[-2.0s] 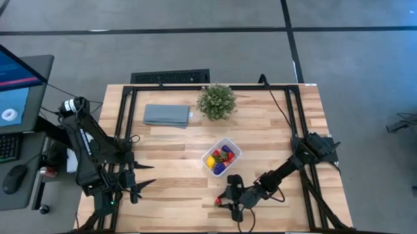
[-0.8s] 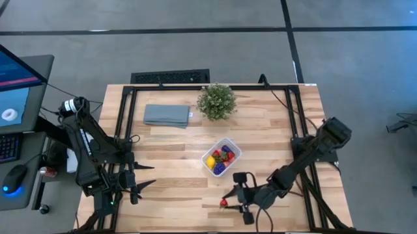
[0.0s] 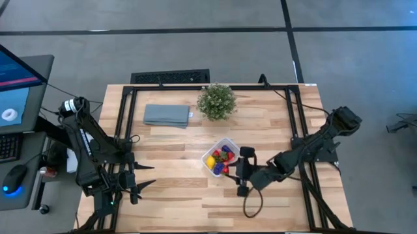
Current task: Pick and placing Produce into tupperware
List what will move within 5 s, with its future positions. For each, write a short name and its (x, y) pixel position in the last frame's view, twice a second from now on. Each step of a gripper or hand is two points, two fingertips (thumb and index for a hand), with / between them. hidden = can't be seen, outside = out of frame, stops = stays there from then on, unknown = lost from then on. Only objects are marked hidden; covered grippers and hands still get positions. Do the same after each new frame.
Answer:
red strawberry: (225, 171) (225, 157) (223, 154) (221, 153) stops
robot's left gripper: (155, 168)/(156, 180) (155, 168)/(156, 180) (155, 168)/(156, 180) (155, 168)/(156, 180) (155, 168)/(156, 180) (155, 165)/(157, 176) (157, 161)/(159, 171) (179, 184)/(175, 195) (190, 172)/(183, 182) (174, 142)/(172, 153) (163, 137)/(162, 148)
robot's right gripper: (225, 175)/(226, 165) (224, 161)/(226, 152) (224, 157)/(226, 148) (224, 157)/(227, 148) (224, 156)/(226, 146) (222, 156)/(224, 146) (221, 153)/(223, 142) (219, 156)/(220, 146) (223, 170)/(220, 158) (242, 158)/(240, 146) (249, 152)/(247, 140)

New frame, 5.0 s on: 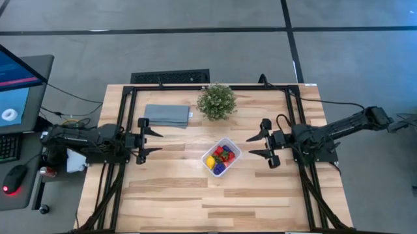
robot's right gripper: (249, 152)/(247, 140) (253, 148)/(250, 138) (260, 152)/(256, 141) (268, 149)/(264, 138) (266, 148)/(263, 137) (264, 151)/(261, 140) stops

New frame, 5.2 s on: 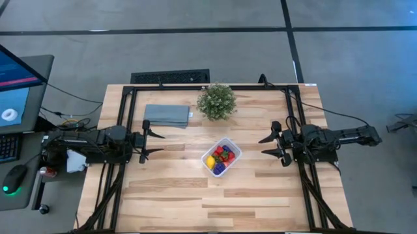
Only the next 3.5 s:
human hand: outside outside outside outside (1, 185)/(15, 173) (0, 184)/(11, 172) (0, 185)/(8, 174) (0, 187)/(6, 175)

